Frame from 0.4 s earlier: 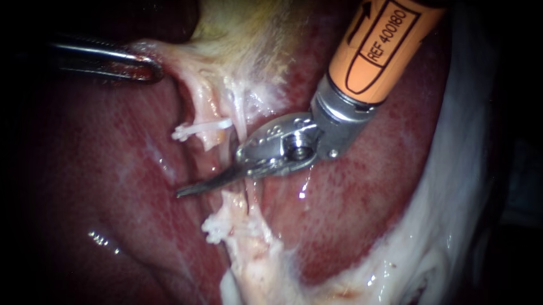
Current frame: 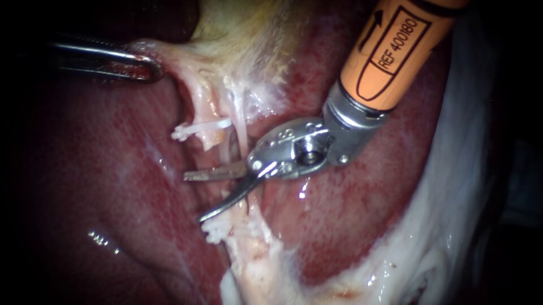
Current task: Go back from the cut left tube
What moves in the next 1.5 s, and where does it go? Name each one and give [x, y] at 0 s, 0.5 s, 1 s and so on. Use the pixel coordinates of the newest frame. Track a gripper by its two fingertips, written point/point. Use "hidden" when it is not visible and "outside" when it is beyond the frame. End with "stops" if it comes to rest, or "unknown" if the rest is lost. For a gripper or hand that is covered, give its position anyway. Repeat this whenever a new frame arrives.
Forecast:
gallbladder with clipped duct stump: [232, 50] [232, 50] [238, 55] [244, 59]
left gripper: [160, 66]/[158, 76] [159, 65]/[157, 75] [171, 79]/[168, 89] [183, 92]/[180, 102]
right gripper: [184, 177]/[199, 221] [253, 174]/[266, 225] [290, 162]/[299, 214] [327, 151]/[331, 203]

